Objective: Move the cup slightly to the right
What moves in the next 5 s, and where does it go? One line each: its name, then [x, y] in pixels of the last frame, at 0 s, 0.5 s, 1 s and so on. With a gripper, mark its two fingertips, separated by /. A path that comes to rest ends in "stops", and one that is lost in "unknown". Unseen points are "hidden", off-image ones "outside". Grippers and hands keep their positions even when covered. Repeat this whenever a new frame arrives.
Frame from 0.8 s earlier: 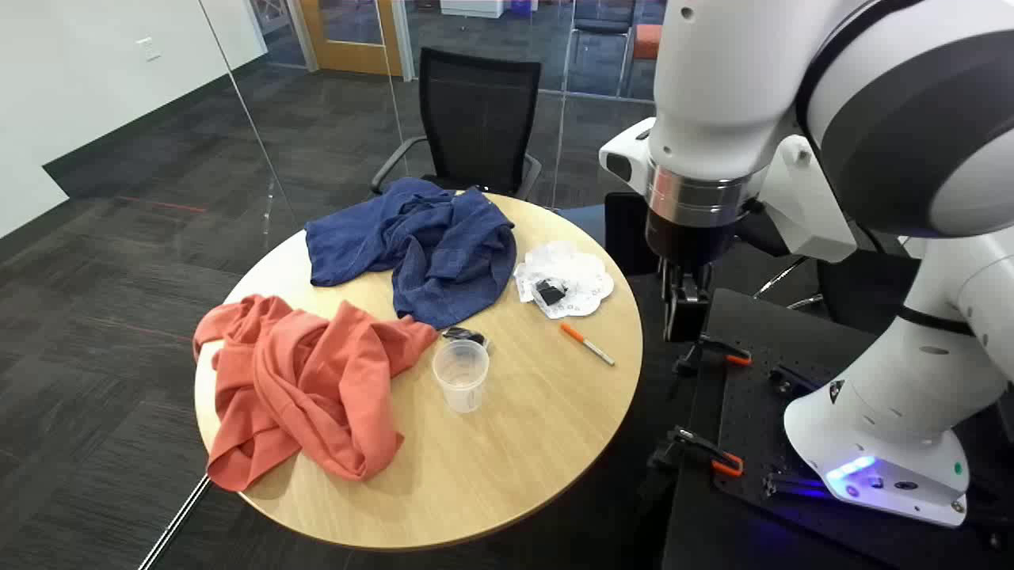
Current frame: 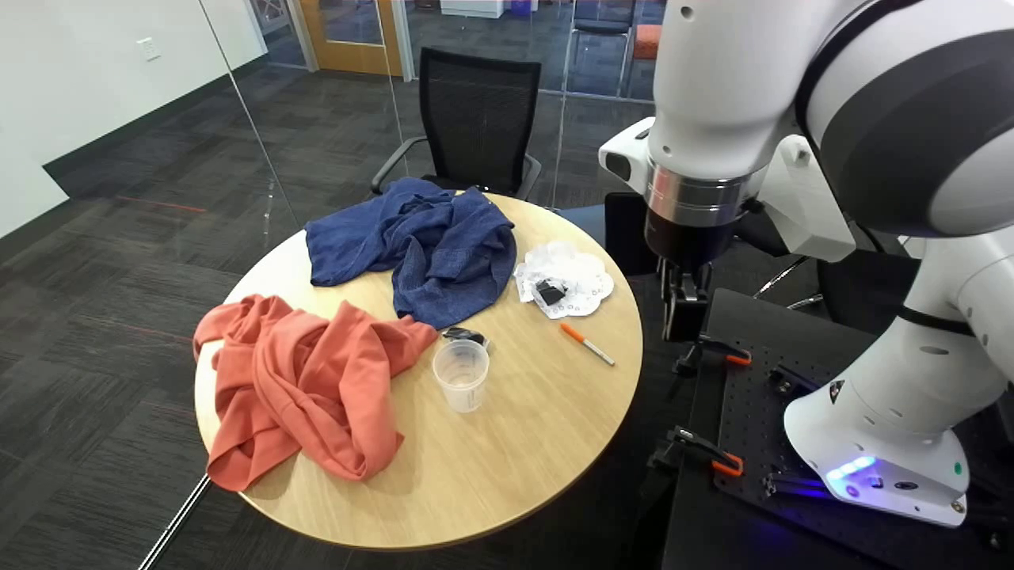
clear plastic cup: [461, 377] [461, 377] [461, 377] [461, 377] [461, 377] [461, 377] [461, 377] [461, 377] [461, 377] [459, 375] [465, 357]
gripper: [663, 276]/[670, 337] [611, 270]/[611, 329] [543, 276]/[529, 327] [493, 287]/[474, 332] [486, 297]/[466, 339] [486, 296]/[466, 337] [486, 304]/[465, 342] [486, 319]/[465, 357] [483, 334]/[467, 365] [475, 351]/[471, 359] [471, 350]/[470, 352]

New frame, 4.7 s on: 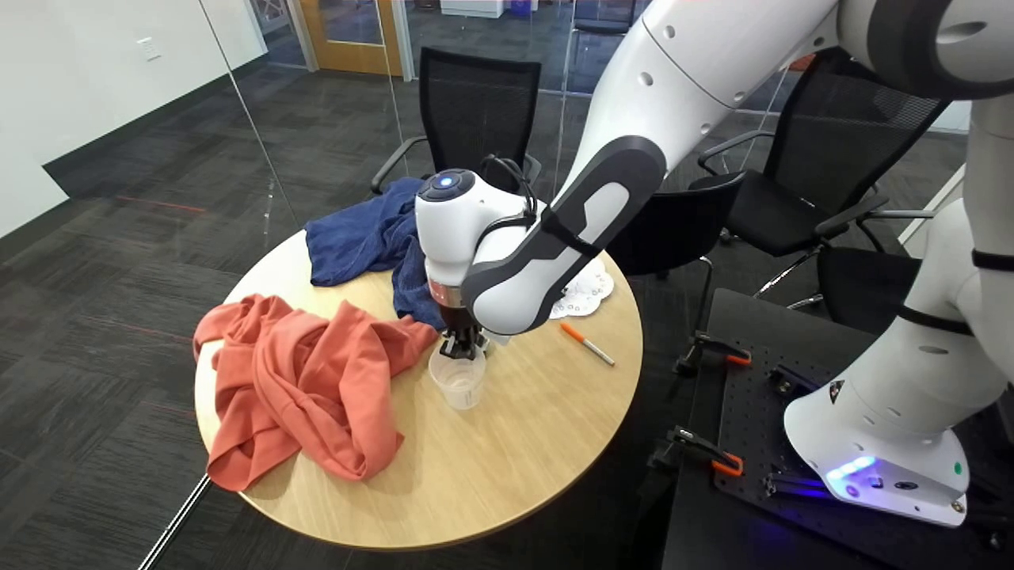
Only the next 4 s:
clear plastic cup: [458, 374] [469, 348] [480, 323] [491, 313] [501, 306] stops
gripper: [470, 353]/[468, 355] [474, 343]/[473, 345] [499, 310]/[497, 311] [516, 286]/[514, 287] [525, 289]/[523, 290] [527, 296]/[525, 296] [533, 292]/[512, 296] [546, 270]/[503, 279] [549, 264]/[504, 273]

